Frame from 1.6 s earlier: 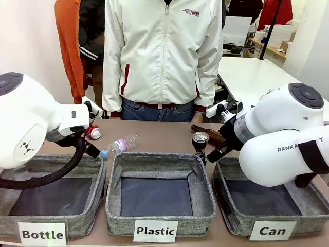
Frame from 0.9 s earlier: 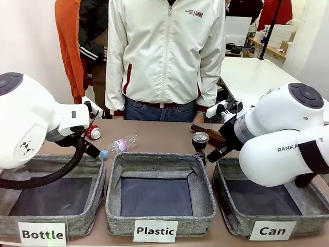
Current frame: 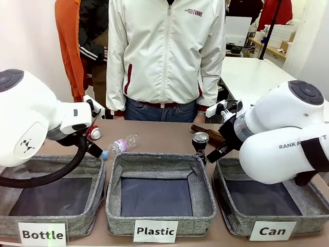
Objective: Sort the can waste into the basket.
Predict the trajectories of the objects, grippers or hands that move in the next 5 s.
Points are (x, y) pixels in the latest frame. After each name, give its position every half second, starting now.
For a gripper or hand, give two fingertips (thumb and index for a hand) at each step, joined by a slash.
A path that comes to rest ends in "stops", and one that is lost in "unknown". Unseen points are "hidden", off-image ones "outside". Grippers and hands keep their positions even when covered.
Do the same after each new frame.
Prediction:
large clear plastic bottle: (264, 115) (264, 115) (264, 115) (264, 115) (264, 115) (260, 113) (241, 104) (221, 95) (181, 105) (169, 162) (160, 200)
hand on the right: (195, 125)/(198, 132) (196, 124)/(198, 131) (196, 124)/(199, 131) (199, 123)/(202, 129) (214, 121)/(224, 122) (240, 113)/(258, 105) (226, 99)/(237, 105) (212, 85)/(215, 104) (182, 89)/(167, 109) (180, 129)/(181, 152) (171, 107)/(161, 110)
robot's left gripper: (99, 156)/(81, 144) (125, 162)/(98, 153) (18, 98)/(6, 110) outside outside outside outside (9, 96)/outside (46, 104)/(27, 103) (62, 96)/(42, 100) (84, 99)/(62, 104)
robot's right gripper: (226, 147)/(209, 160) (250, 140)/(229, 141) (313, 129)/(306, 109) outside outside stops

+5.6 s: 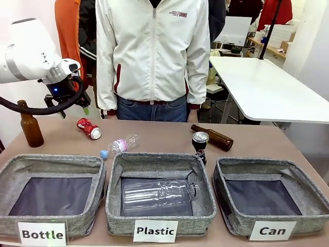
crushed red can: (89, 129) (89, 129) (89, 129) (89, 129) (89, 129) (89, 129) (89, 129) (89, 129) (90, 128) (85, 120) (50, 99)
brown glass bottle: (213, 138) (213, 138) (213, 138) (213, 138) (213, 138) (213, 138) (201, 129) (189, 120) (176, 107) (170, 100) (159, 97)
hand on the left: (117, 123)/(114, 130) (111, 123)/(107, 130) (111, 123)/(108, 130) (113, 123)/(109, 130) (120, 123)/(116, 129) (126, 122)/(123, 129) (126, 123)/(123, 129) (126, 123)/(123, 130) (140, 111)/(140, 119) (163, 96)/(166, 110) (166, 92)/(167, 106)
hand on the right: (188, 122)/(192, 129) (178, 121)/(181, 129) (179, 122)/(182, 129) (181, 121)/(185, 128) (190, 123)/(195, 132) (199, 125)/(206, 136) (191, 120)/(196, 132) (184, 115)/(186, 128) (179, 103)/(169, 111) (174, 96)/(166, 105) (173, 100)/(170, 108)
robot's left gripper: (87, 115)/(66, 118) (87, 114)/(66, 116) (78, 117)/(65, 105) (81, 119)/(86, 104) (79, 121)/(95, 110) (81, 124)/(96, 112) (81, 137)/(97, 128) (88, 135)/(92, 133) (89, 134)/(89, 134) (84, 131)/(91, 127) (61, 112)/(67, 106)

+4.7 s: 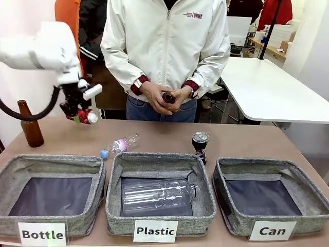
crushed red can: (82, 115) (29, 88) hidden hidden hidden (1, 74) (56, 83) (81, 98) (113, 124) (149, 153) (224, 157)
brown glass bottle: (168, 97) (154, 97) (122, 131) (86, 174) (65, 201) (66, 203) stops
hand on the left: (173, 91)/(175, 109) (162, 92)/(162, 104) (135, 111)/(125, 124) (105, 135)/(82, 149) (98, 139)/(74, 151) (126, 113)/(117, 118) (117, 119)/(113, 125) (112, 123)/(108, 129) (109, 123)/(106, 129) (107, 122)/(103, 129) (54, 110)/(45, 108)
hand on the right: (172, 94)/(166, 105) (174, 104)/(173, 111) (181, 112)/(182, 117) (189, 118)/(191, 124) (192, 122)/(195, 128) (188, 122)/(191, 129) (180, 122)/(183, 129) (177, 122)/(180, 129) (179, 123)/(181, 130) (182, 124)/(184, 131) (192, 124)/(194, 131)
robot's left gripper: (79, 123)/(85, 120) (40, 101)/(46, 93) outside outside outside outside (65, 93)/(66, 86) (86, 113)/(87, 106) (85, 111)/(86, 105) (139, 156)/(142, 148) (220, 172)/(222, 162)

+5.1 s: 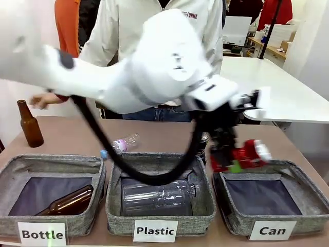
crushed red can: (241, 156) (286, 162) (294, 163) (276, 201) stops
brown glass bottle: (30, 125) (30, 125) (73, 123) (103, 126) (52, 168) (44, 195) (46, 195) stops
hand on the left: (41, 107)/(30, 102) (41, 132)/(21, 136) (85, 118)/(67, 131) (99, 120)/(99, 135) (68, 156)/(45, 158) (71, 173)/(35, 184) (87, 123)/(77, 129) (130, 118)/(125, 125) (125, 120)/(120, 127) (121, 122)/(117, 129) (119, 124)/(116, 131)
hand on the right: (194, 123)/(197, 131) (195, 122)/(198, 130) (195, 122)/(198, 130) (196, 122)/(199, 130) (197, 123)/(199, 130) (197, 122)/(200, 129) (202, 123)/(204, 130) (213, 122)/(216, 130) (195, 123)/(198, 130) (186, 122)/(189, 129) (186, 122)/(189, 129)
robot's left gripper: (240, 171)/(242, 160) (285, 177)/(285, 167) (293, 178)/(292, 167) (291, 181)/(291, 163) (288, 179)/(289, 158) (248, 173)/(252, 153) (240, 173)/(245, 153) (223, 162)/(228, 142) (156, 125)/(158, 109) (49, 126)/(62, 129) outside
robot's right gripper: outside outside outside outside outside outside outside outside outside (282, 161)/(286, 136) (283, 133)/(296, 104)

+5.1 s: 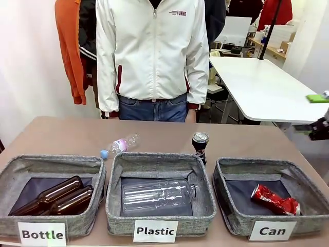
large clear plastic bottle: (159, 195) (159, 195) (159, 195) (159, 195) (159, 195) (159, 196) (161, 200) stops
small water bottle with blue cap: (121, 146) (121, 146) (121, 146) (124, 144) (137, 134) (148, 144) (151, 177) (153, 181) stops
hand on the left: (119, 125)/(116, 131) (120, 125)/(117, 131) (125, 128)/(113, 136) (129, 130)/(113, 143) (138, 124)/(126, 143) (149, 119)/(140, 141) (154, 123)/(143, 143) (148, 117)/(140, 128) (137, 117)/(132, 121) (119, 124)/(115, 130) (118, 125)/(115, 131)
hand on the right: (186, 122)/(189, 129) (187, 122)/(190, 130) (192, 123)/(195, 130) (197, 123)/(199, 131) (199, 124)/(202, 131) (200, 124)/(203, 131) (200, 123)/(203, 131) (196, 123)/(199, 131) (190, 123)/(193, 130) (185, 122)/(188, 129) (185, 122)/(188, 128)
robot's right gripper: (291, 129)/(305, 99) (310, 124)/(323, 96) (305, 125)/(318, 97) (305, 125)/(319, 97) (280, 121)/(285, 106) (245, 118)/(244, 126) (242, 123)/(241, 131) (241, 137)/(246, 150) (222, 137)/(228, 151) (207, 146)/(213, 158) (199, 151)/(206, 162)

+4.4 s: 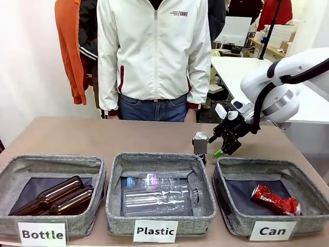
crushed black can: (200, 148) (200, 148) (200, 148) (200, 148) (200, 148) (202, 146) (206, 142) (230, 126) (250, 133) (270, 147) (280, 158)
hand on the left: (119, 123)/(115, 130) (118, 125)/(115, 131) (118, 126)/(114, 132) (118, 127)/(114, 133) (122, 126)/(119, 133) (132, 126)/(129, 132) (137, 125)/(134, 131) stops
hand on the right: (185, 122)/(188, 129) (185, 122)/(188, 129) (185, 121)/(188, 128) (185, 121)/(189, 128) (189, 123)/(192, 130) (198, 123)/(201, 131) (203, 124)/(206, 131) stops
robot's right gripper: (209, 144)/(215, 156) (199, 150)/(207, 162) (197, 152)/(206, 163) (192, 150)/(202, 160) (193, 155)/(195, 157) (195, 155)/(195, 155) (197, 152)/(197, 152) (217, 133)/(217, 133) (271, 168)/(271, 168) (280, 172)/(280, 172) (275, 162)/(287, 178)

